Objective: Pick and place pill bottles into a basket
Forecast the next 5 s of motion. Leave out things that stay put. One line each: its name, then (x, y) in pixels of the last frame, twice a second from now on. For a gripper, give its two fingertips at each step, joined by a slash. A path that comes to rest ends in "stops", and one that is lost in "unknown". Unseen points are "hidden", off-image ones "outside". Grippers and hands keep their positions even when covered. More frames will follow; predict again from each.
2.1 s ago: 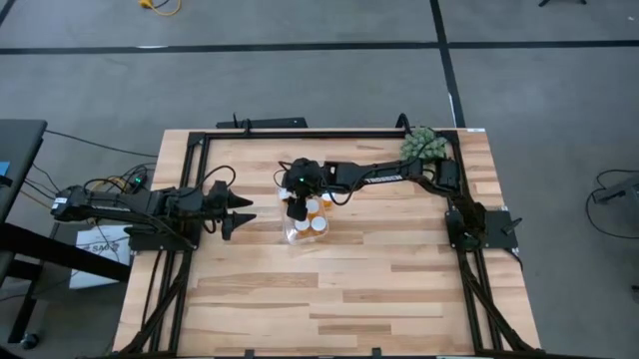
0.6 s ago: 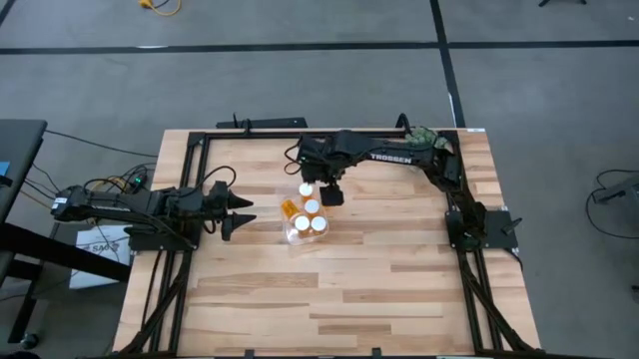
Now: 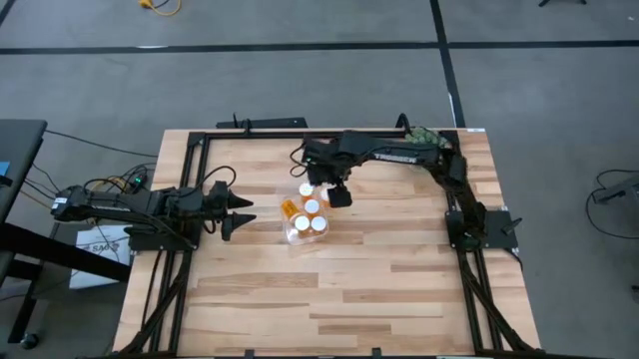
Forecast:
orange pill bottle with white cap: (327, 197) (327, 197) (327, 197) (327, 197) (327, 197) (327, 198) (326, 198) (327, 197) (327, 190) (326, 178) (316, 191)

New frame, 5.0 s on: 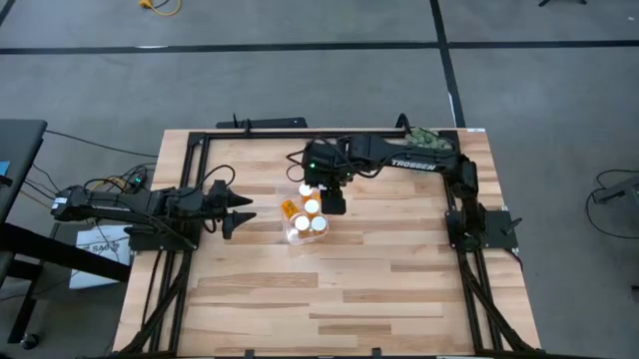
orange pill bottle with white cap: (316, 191) (301, 205) (292, 217) (290, 224) (292, 227) (295, 230) stops
robot's left gripper: (253, 202)/(256, 214) (253, 203)/(256, 215) (253, 204)/(256, 216) (253, 204)/(256, 216) (253, 204)/(256, 216) (253, 204)/(256, 216) (253, 205)/(256, 217) (253, 203)/(256, 214) (251, 183)/(251, 197) stops
robot's right gripper: (323, 194)/(323, 181) (307, 207)/(307, 194) (298, 219)/(296, 205) (293, 226)/(292, 213) (295, 230)/(293, 217) (297, 232)/(295, 219) (301, 234)/(297, 219) (296, 224)/(292, 207) (297, 177)/(299, 159) (347, 156)/(345, 135) (405, 163)/(408, 147)

